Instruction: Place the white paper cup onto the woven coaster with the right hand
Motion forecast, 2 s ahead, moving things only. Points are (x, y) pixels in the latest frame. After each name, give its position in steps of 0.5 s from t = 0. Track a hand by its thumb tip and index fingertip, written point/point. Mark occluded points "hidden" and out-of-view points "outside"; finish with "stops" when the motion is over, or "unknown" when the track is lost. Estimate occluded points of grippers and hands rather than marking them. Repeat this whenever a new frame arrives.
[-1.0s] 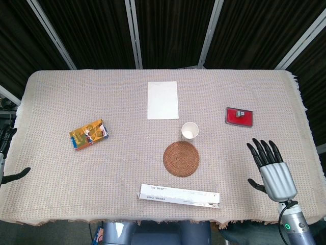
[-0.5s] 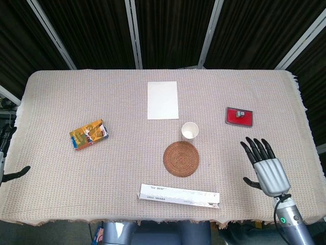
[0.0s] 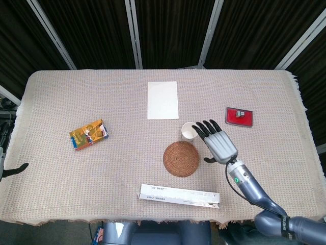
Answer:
white paper cup: (190, 132) (190, 132) (189, 133) (184, 138) (177, 151)
right robot hand: (204, 159)/(193, 126) (195, 149)/(184, 118) (191, 141)/(183, 119) (187, 144)/(179, 125) (181, 157)/(171, 139)

